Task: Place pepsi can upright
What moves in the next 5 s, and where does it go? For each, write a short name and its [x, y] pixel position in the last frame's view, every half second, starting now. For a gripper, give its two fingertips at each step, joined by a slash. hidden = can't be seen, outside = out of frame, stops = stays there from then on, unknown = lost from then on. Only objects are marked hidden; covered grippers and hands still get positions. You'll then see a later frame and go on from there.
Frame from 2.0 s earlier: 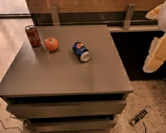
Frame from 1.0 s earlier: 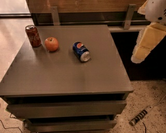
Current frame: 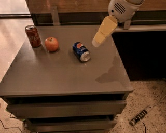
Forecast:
robot gripper: [95, 44]/[123, 13] [94, 42]/[123, 13] [93, 37]/[121, 15] [87, 37]/[116, 18] [80, 36]/[110, 22] [77, 39]/[107, 26] [74, 42]/[104, 31] [73, 45]/[102, 34] [72, 48]/[101, 37] [71, 51]/[100, 40] [71, 54]/[98, 43]

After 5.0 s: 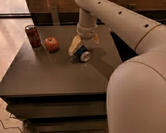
blue Pepsi can: [81, 52] [82, 51] [84, 50] [83, 50] [83, 50] [89, 43] [94, 36] [94, 32] [92, 30] [87, 30] [83, 31]
robot gripper: [71, 54]/[98, 43] [73, 54]/[95, 45] [78, 53]/[91, 46] [78, 53]/[90, 47] [78, 53]/[90, 47] [83, 46]/[94, 40] [89, 40]/[99, 33] [89, 36]/[95, 29] [87, 36]/[92, 27] [83, 37]/[88, 27] [80, 39]/[84, 28]

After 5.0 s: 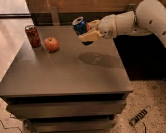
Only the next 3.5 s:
blue Pepsi can: [83, 31] [82, 31] [79, 35] [76, 38] [76, 42] [75, 45] [77, 47] [77, 46]
robot gripper: [80, 39]/[84, 28] [79, 39]/[83, 28] [76, 42]/[80, 31] [73, 45]/[77, 35] [73, 48]/[77, 38] [72, 51]/[76, 41] [73, 53]/[78, 43] [73, 53]/[78, 43]

